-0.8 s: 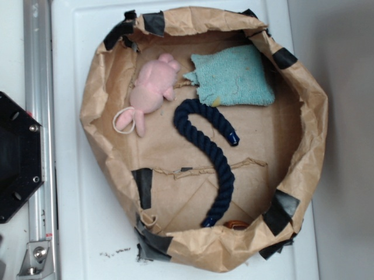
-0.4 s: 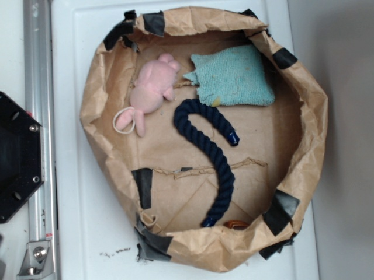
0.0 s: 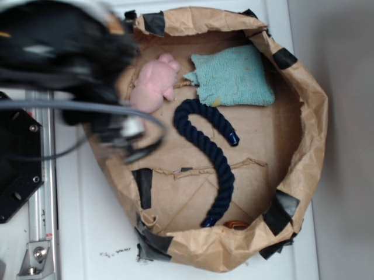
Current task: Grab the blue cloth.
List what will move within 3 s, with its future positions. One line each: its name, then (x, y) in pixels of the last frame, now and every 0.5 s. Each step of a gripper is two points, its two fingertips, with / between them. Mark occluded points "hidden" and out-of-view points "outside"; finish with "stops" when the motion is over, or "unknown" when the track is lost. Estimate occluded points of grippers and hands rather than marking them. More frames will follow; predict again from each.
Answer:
light blue cloth: (232, 77) (232, 77) (232, 77) (231, 77) (228, 80) (226, 82) (224, 83)
robot's right gripper: (102, 56)/(131, 125) (190, 84)/(216, 140) (213, 68)/(236, 118) (235, 50)/(256, 100) (232, 70)/(246, 103) (233, 78)/(240, 96) (221, 108)/(224, 125)

